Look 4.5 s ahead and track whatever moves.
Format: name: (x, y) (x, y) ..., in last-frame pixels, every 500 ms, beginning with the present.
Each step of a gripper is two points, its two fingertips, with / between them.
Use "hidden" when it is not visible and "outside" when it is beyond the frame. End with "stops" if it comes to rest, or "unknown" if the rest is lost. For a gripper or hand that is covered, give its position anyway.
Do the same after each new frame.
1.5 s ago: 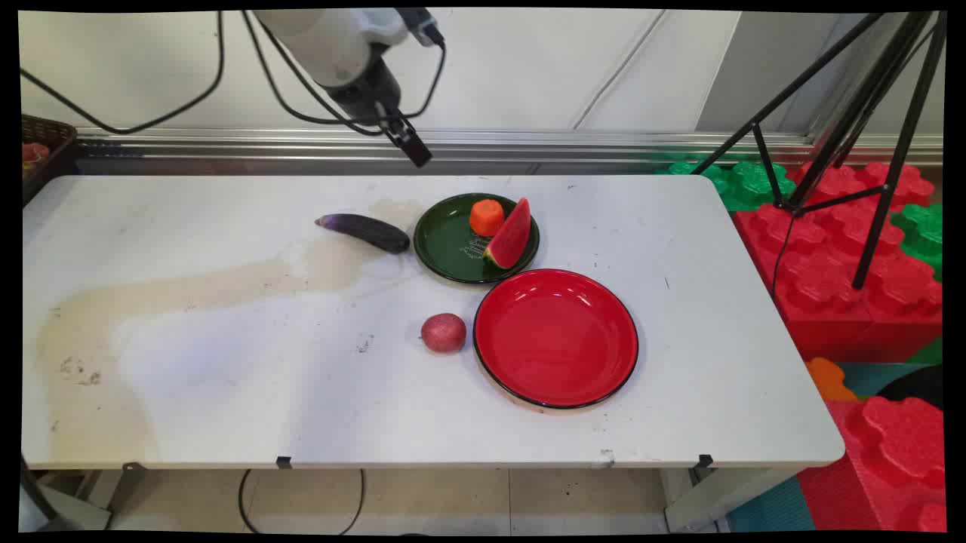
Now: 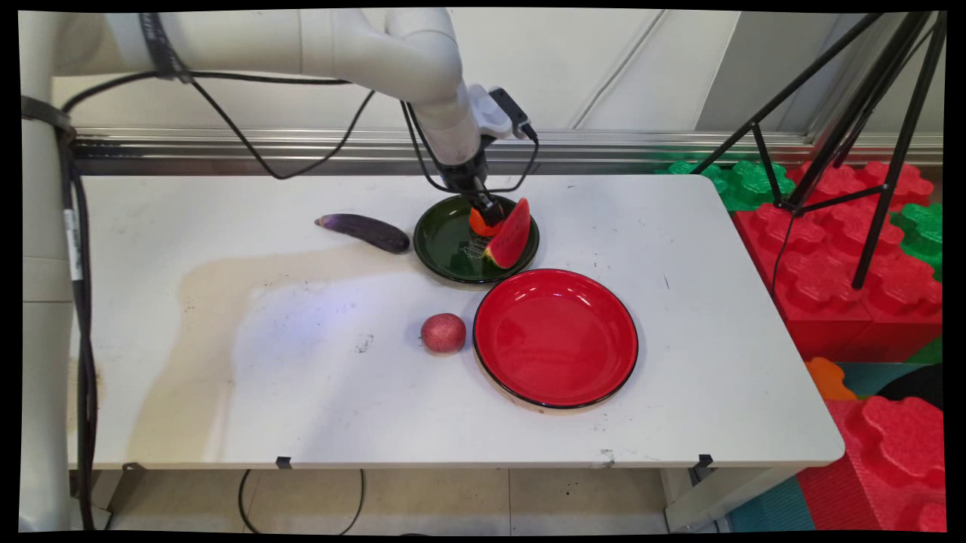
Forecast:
orange carrot piece: (486, 217) (486, 217) (486, 217) (483, 203) (481, 188) (471, 179) (433, 191) (402, 210) (384, 243) (370, 270)
black robot gripper: (495, 220)/(488, 205) (501, 228)/(491, 211) (500, 226)/(492, 213) (495, 211)/(488, 197) (491, 195)/(484, 181) (479, 185)/(474, 171) (437, 200)/(437, 183) (402, 221)/(406, 203) (382, 255)/(388, 236) (365, 282)/(373, 262)

